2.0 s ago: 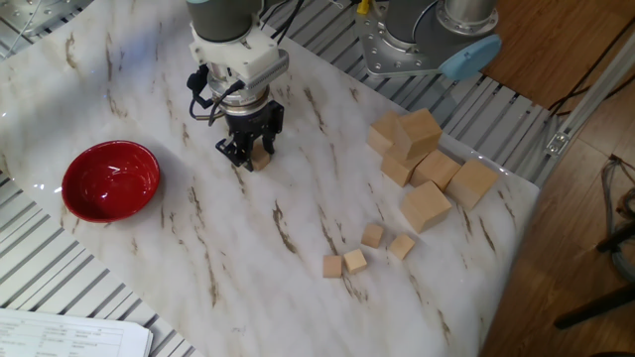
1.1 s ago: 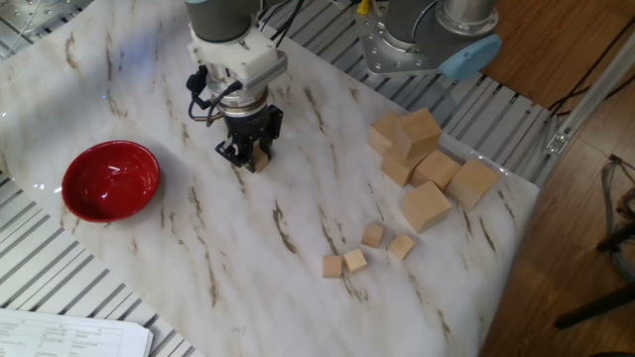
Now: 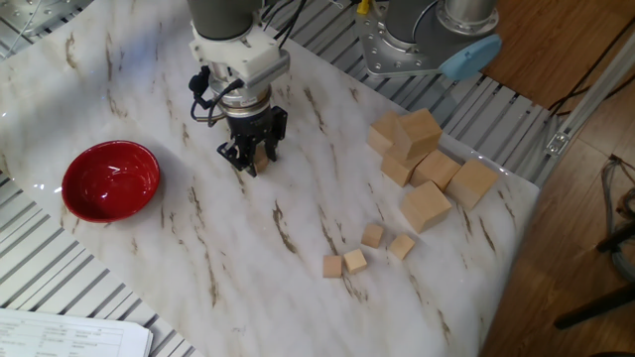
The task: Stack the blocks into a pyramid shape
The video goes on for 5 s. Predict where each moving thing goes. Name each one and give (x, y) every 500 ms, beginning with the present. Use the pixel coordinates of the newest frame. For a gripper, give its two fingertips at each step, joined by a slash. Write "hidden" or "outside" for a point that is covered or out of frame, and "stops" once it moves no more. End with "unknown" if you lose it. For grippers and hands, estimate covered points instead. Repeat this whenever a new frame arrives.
gripper: (274, 160)/(255, 174) (280, 167)/(259, 182) (293, 182)/(271, 196) (302, 200)/(279, 212) (310, 207)/(286, 218) (316, 210)/(291, 221) (318, 200)/(293, 212) (320, 188)/(296, 198) (327, 191)/(302, 202) (332, 204)/(310, 212) (315, 201)/(314, 201)

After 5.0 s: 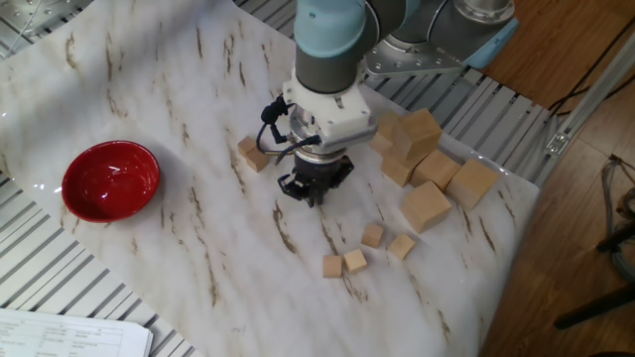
gripper: (315, 202)/(315, 202) (307, 202)/(307, 202) (292, 214)/(291, 214) (293, 219)/(293, 219) (300, 208)/(299, 208) (311, 196)/(310, 196) (328, 194)/(327, 194) (347, 201)/(346, 201) (361, 203)/(360, 203) (364, 200)/(363, 200) (376, 207)/(376, 207)

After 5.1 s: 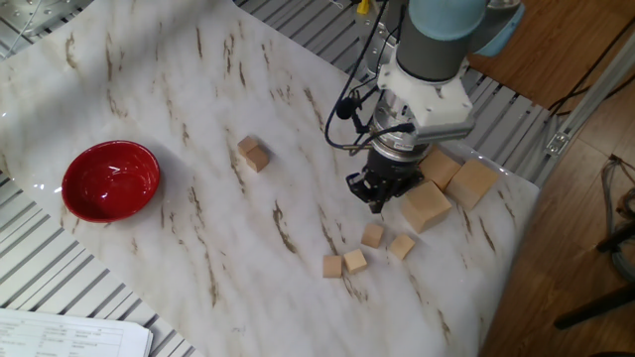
gripper: (377, 208)/(377, 208) (381, 210)/(381, 210) (382, 213)/(382, 213) (388, 217)/(387, 217) (389, 220)/(388, 220) (390, 214)/(389, 214) (388, 212)/(387, 212) (383, 207)/(383, 207) (384, 209)/(383, 209) (380, 211)/(379, 211) (374, 221)/(374, 221)

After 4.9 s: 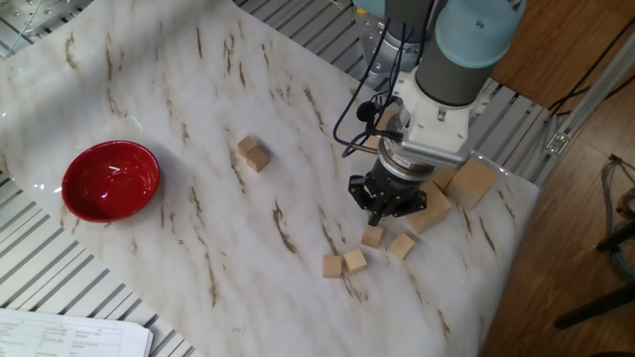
gripper: (376, 219)/(376, 219) (371, 224)/(370, 224) (376, 228)/(376, 227) (385, 234)/(384, 234) (394, 232)/(380, 229) (390, 231)/(369, 227) (388, 238)/(363, 234) stops

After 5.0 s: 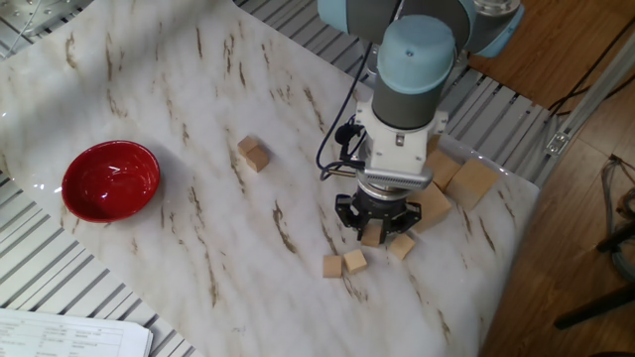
small wooden cube: (372, 234) (371, 232) (370, 229) (369, 220) (364, 208) (357, 204) (357, 200) (354, 205) (349, 209) (334, 201) (316, 189)
gripper: (385, 239)/(363, 236) (381, 238)/(366, 236) (380, 234)/(365, 232) (380, 224)/(365, 222) (373, 213)/(360, 211) (364, 207)/(353, 206) (363, 204)/(354, 202) (363, 207)/(352, 204) (356, 213)/(345, 210) (353, 211)/(343, 207) (329, 197)/(320, 194)

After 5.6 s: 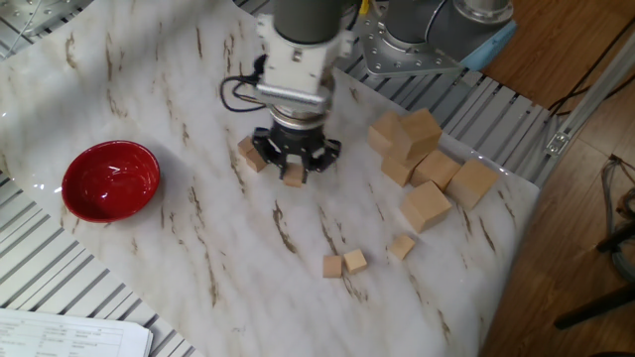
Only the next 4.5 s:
small wooden cube: (294, 175) (282, 167) (272, 162) (267, 162) stops
gripper: (300, 178)/(291, 177) (285, 167)/(275, 165) (277, 165)/(266, 165) (272, 165)/(262, 167) (267, 164)/(258, 168) (270, 164)/(262, 169) (274, 161)/(268, 166) stops

